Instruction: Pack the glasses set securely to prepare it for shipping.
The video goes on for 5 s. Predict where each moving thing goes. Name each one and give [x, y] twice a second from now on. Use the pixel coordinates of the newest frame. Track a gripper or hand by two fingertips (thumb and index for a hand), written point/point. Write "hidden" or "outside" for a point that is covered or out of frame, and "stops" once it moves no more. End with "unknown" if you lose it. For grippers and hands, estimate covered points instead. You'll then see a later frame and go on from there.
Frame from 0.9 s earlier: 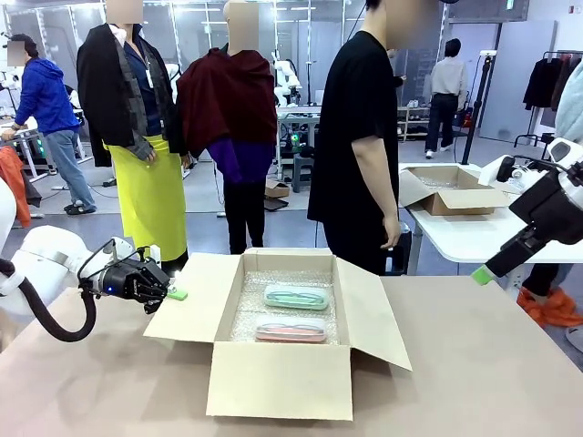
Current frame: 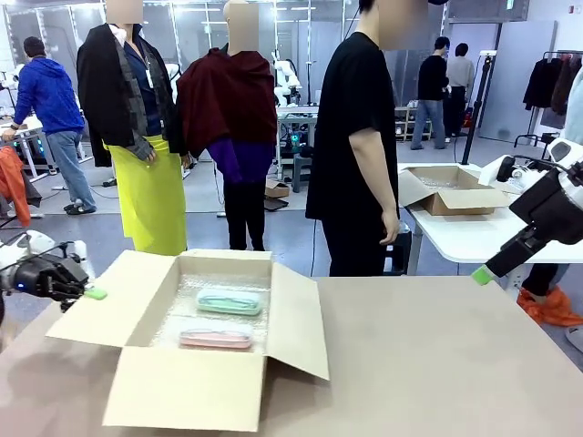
cardboard box with glasses cases: [195, 335] [155, 332] [123, 326] [114, 329] stops
cardboard box with only bubble wrap: [452, 189] [452, 189] [452, 189] [451, 190] [448, 189] [443, 187] [385, 229] [326, 271] [290, 299] [287, 306] [283, 313]
green glasses case: [229, 302] [194, 298] [166, 294] [158, 297] stops
pink glasses case: [216, 336] [181, 330] [149, 327] [137, 329] stops
hand on the left: [395, 238]/[388, 244] [403, 226]/[395, 232] [404, 215]/[397, 221] [410, 204]/[406, 211] [407, 203]/[402, 210] [394, 202]/[388, 209] [331, 208]/[324, 214] [269, 213]/[260, 220] [227, 218]/[216, 225] [218, 222]/[204, 229] [208, 226]/[192, 234]
hand on the right: outside outside [413, 141]/[411, 147] [446, 164]/[453, 168] [444, 162]/[449, 167] [441, 157]/[446, 156] [404, 191]/[410, 190] [367, 225]/[374, 224] [345, 246]/[352, 246] [344, 249]/[351, 250] [344, 252]/[350, 255]
robot's left gripper: [109, 298]/[109, 299] [67, 298]/[67, 299] [31, 289]/[31, 290] [24, 277]/[24, 293] [20, 268]/[17, 288] outside outside outside [16, 187]/[15, 188] [73, 212]/[79, 179] [85, 236]/[83, 204]

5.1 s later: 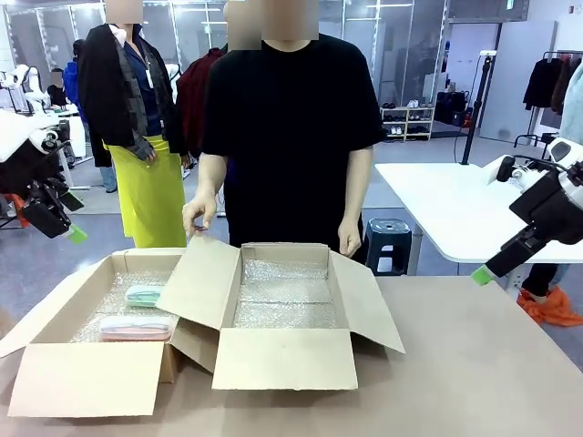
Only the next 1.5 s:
hand on the left: [206, 227]/[189, 235] [256, 239]/[253, 245] [307, 250]/[317, 256] [292, 251]/[301, 256]
hand on the right: [343, 252]/[350, 256] [361, 250]/[366, 255] [379, 249]/[383, 254] [385, 248]/[388, 254]

